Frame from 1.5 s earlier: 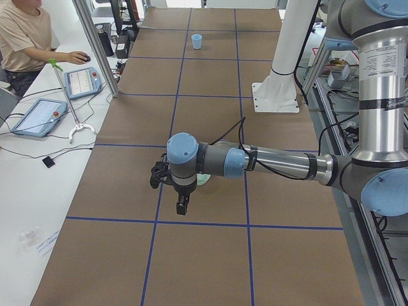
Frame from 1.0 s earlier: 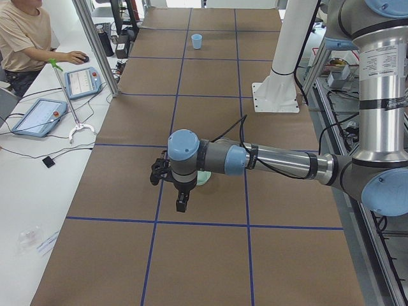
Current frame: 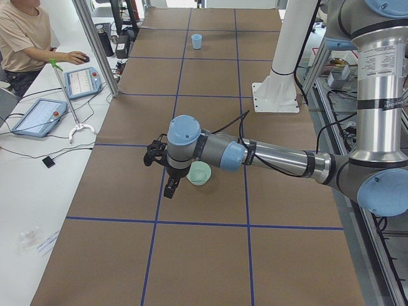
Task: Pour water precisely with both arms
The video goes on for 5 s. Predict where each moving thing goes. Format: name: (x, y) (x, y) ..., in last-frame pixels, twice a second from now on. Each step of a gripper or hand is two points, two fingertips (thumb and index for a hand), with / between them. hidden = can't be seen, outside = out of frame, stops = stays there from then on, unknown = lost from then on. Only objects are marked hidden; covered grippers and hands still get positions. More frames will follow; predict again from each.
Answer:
light green bowl: (198, 173) (198, 173) (198, 173) (198, 173) (198, 173) (198, 173) (198, 164) (195, 130) (198, 110) (203, 99) (208, 89)
human hand (person's right) on the left: (82, 55)/(88, 57) (82, 55)/(88, 57) (82, 55)/(88, 57) (82, 55)/(88, 57) (83, 55)/(89, 57) (83, 55)/(89, 57) (82, 54)/(89, 56) (83, 41)/(88, 40) (84, 36)/(88, 34) stops
robot's left gripper: (168, 193)/(178, 173) (156, 180)/(169, 163) (165, 174)/(178, 158) (181, 182)/(189, 166) (189, 189)/(195, 173) (192, 187)/(195, 180) (194, 172)/(194, 171) (190, 142)/(190, 141) (197, 109)/(198, 109) (201, 97)/(201, 97) (205, 95)/(205, 95)

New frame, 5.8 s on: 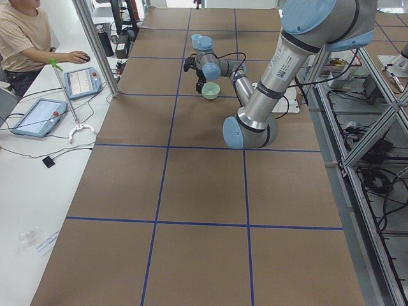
human hand (person's right) on the left: (83, 55)/(89, 57) (83, 55)/(89, 57) (83, 55)/(89, 56) (83, 45)/(89, 45) (85, 37)/(91, 36) (90, 32)/(96, 31) (94, 29)/(100, 27) (96, 28)/(102, 25) (98, 27)/(104, 24) (94, 35)/(100, 33) (89, 44)/(95, 43)
robot's left gripper: (201, 94)/(205, 86) (192, 92)/(199, 81) (170, 117)/(181, 106) (162, 172)/(177, 156) (166, 196)/(181, 178) stops
robot's right gripper: (198, 10)/(195, 5) (197, 10)/(195, 5) (196, 10)/(195, 6) (197, 20)/(198, 15) (198, 35)/(202, 29) (201, 42)/(206, 35) (200, 44)/(206, 38) (198, 46)/(204, 40) (196, 45)/(203, 39) (192, 42)/(199, 36) (189, 43)/(196, 37)

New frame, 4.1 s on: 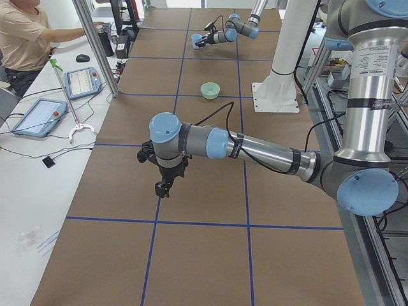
light blue cup: (197, 41) (195, 40) (194, 39) (192, 38) (191, 41) (189, 45) (195, 52) (202, 59) (205, 65) (206, 70) (209, 71)
human hand (person's right) on the left: (98, 27)/(105, 24) (93, 36)/(100, 34) (88, 45)/(95, 45) (83, 54)/(90, 56) stops
robot's left gripper: (167, 195)/(181, 177) (167, 195)/(181, 177) (166, 195)/(181, 177) (167, 195)/(181, 177) (168, 194)/(179, 174) (168, 188)/(176, 167) (168, 188)/(175, 167) (169, 189)/(176, 169) (170, 191)/(176, 171) stops
robot's right gripper: (196, 45)/(202, 39) (191, 42)/(198, 37) (189, 43)/(196, 37) (187, 40)/(193, 36) (184, 42)/(188, 37) (185, 50)/(186, 44) (193, 57)/(190, 52) (204, 66)/(196, 62) (209, 73)/(200, 70) (209, 78)/(201, 75) (214, 81)/(205, 78)

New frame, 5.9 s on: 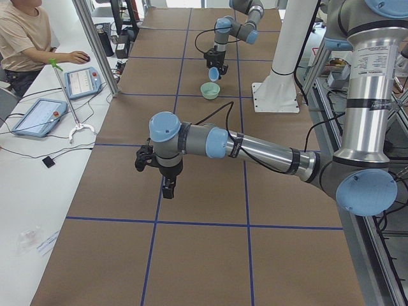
light blue cup: (214, 74) (215, 73) (217, 73) (217, 73) (216, 75) (209, 70) (201, 63) (195, 56) (195, 48) (196, 39) (197, 38)
human hand (person's right) on the left: (83, 55)/(90, 57) (83, 55)/(90, 57) (83, 55)/(90, 57) (82, 53)/(89, 53) (80, 48)/(86, 44) (80, 49)/(87, 47) (82, 52)/(88, 53) (83, 55)/(89, 57) stops
robot's right gripper: (219, 80)/(212, 76) (222, 80)/(214, 76) (223, 78)/(215, 74) (223, 80)/(216, 75) (222, 81)/(214, 77) (216, 82)/(209, 78) (204, 75)/(198, 71) (191, 63)/(189, 58) (186, 48)/(188, 43) (190, 40)/(193, 35) (193, 42)/(196, 37)

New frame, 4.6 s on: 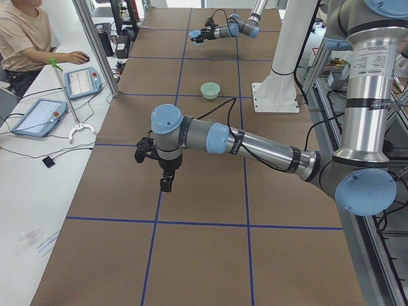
human hand (person's right) on the left: (83, 55)/(89, 57) (83, 55)/(89, 57) (83, 55)/(89, 57) (83, 55)/(89, 58) (83, 55)/(89, 58) (83, 55)/(89, 58) (72, 57)/(78, 60) (57, 60)/(61, 62) (41, 60)/(44, 62) (26, 43)/(28, 43) (16, 32)/(18, 31)
robot's left gripper: (169, 190)/(176, 169) (168, 190)/(175, 169) (168, 190)/(175, 169) (168, 190)/(175, 169) (168, 187)/(175, 167) (169, 165)/(174, 145) (167, 140)/(177, 123) (180, 114)/(186, 99) (197, 105)/(199, 92) (207, 99)/(206, 88) (211, 102)/(211, 93)
robot's right gripper: (191, 40)/(194, 35) (193, 42)/(196, 37) (193, 41)/(197, 35) (192, 39)/(197, 34) (189, 35)/(194, 29) (180, 30)/(184, 22) (180, 17)/(181, 9) (188, 8)/(186, 2) (198, 7)/(195, 1) stops

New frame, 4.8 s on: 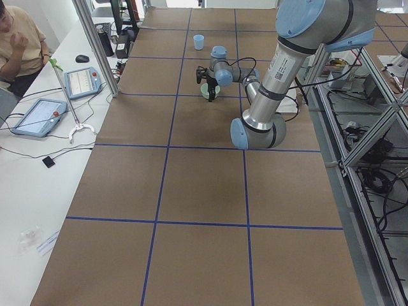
light green bowl: (210, 91) (211, 90) (210, 92) (205, 98) (200, 116) (195, 140) (189, 158) (187, 163) (186, 166) stops
human hand (person's right) on the left: (17, 33)/(20, 32) (15, 31)/(16, 28) (13, 30)/(14, 26) (15, 32)/(17, 29) (27, 43)/(30, 42) (45, 58)/(49, 61) stops
robot's left gripper: (209, 102)/(209, 92) (212, 100)/(212, 95) (213, 94)/(213, 94) (207, 97)/(207, 97) (194, 122)/(194, 122) (189, 146)/(189, 145) (183, 164)/(183, 164) (181, 173)/(181, 172) (177, 174)/(180, 170) (158, 180)/(168, 164) (152, 205)/(161, 185)

